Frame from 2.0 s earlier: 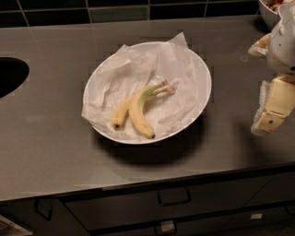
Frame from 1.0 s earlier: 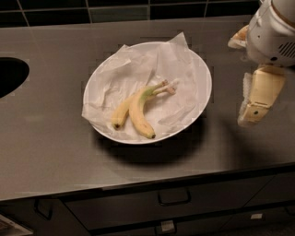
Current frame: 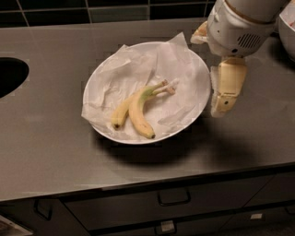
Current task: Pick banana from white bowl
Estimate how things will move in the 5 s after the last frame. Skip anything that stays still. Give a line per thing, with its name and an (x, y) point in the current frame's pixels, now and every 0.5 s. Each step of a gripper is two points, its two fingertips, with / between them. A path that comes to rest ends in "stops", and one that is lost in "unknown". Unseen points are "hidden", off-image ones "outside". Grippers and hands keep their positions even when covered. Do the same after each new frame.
robot gripper: (192, 41)/(215, 115) (179, 45)/(203, 111) (167, 56)/(190, 105) (162, 64)/(180, 102) (158, 62)/(179, 103) (157, 60)/(180, 104) (157, 62)/(175, 101) (154, 63)/(172, 101) (150, 65)/(169, 102) (146, 67)/(166, 104) (143, 68)/(162, 103)

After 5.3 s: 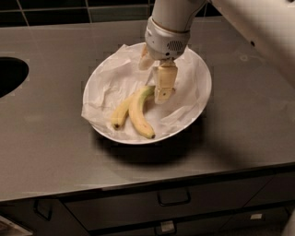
curved yellow banana with green neck: (141, 108) (141, 108) (141, 108) (141, 108) (141, 108) (141, 108) (140, 109) (138, 111) (137, 110) (136, 109) (134, 107)
yellow banana with brown stem: (136, 103) (136, 103) (136, 103) (136, 103) (136, 103) (136, 103) (136, 104) (136, 106) (135, 107) (134, 109) (135, 110)
white paper liner: (142, 90) (142, 90) (142, 90) (142, 90) (142, 90) (142, 90) (142, 92) (141, 94) (141, 95) (141, 97) (141, 99)
robot gripper: (142, 69)/(159, 103) (134, 72)/(151, 105) (130, 78)/(147, 108) (130, 85)/(146, 113) (130, 89)/(146, 116) (131, 91)/(147, 118) (132, 94)/(146, 117) (133, 96)/(145, 114) (134, 97)/(144, 112) (135, 97)/(144, 111) (135, 93)/(143, 107)

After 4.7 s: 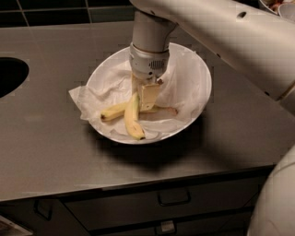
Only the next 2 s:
curved yellow banana with green neck: (136, 108) (133, 106) (137, 102) (143, 97) (149, 92)
robot gripper: (135, 97)/(144, 111) (134, 92)/(143, 106) (139, 86)/(147, 100) (146, 80)/(154, 95) (153, 74)/(161, 89)

